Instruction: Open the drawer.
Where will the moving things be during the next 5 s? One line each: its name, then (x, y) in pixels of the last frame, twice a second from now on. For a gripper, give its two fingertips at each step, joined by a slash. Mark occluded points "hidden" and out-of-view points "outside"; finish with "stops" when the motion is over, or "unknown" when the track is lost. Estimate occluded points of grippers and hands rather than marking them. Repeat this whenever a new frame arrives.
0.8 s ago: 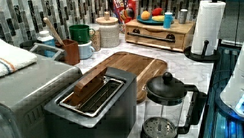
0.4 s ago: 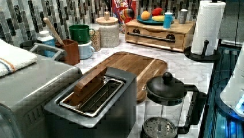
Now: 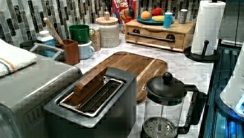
black robot gripper: (109, 11)/(130, 8) (112, 18)/(129, 14) (118, 26)/(132, 20) (128, 31)/(137, 24) (132, 28)/(140, 21) (133, 30)/(139, 22) (136, 33)/(141, 25) (141, 38)/(146, 30) (142, 41)/(146, 33) (140, 43)/(145, 35) (140, 44)/(145, 35)

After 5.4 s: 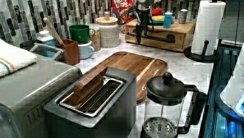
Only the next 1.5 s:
wooden drawer with black handle: (157, 35) (157, 36) (153, 41) (150, 44)
black robot gripper: (139, 44)/(145, 36) (136, 45)/(143, 37) (126, 50)/(134, 42) (118, 55)/(127, 46)

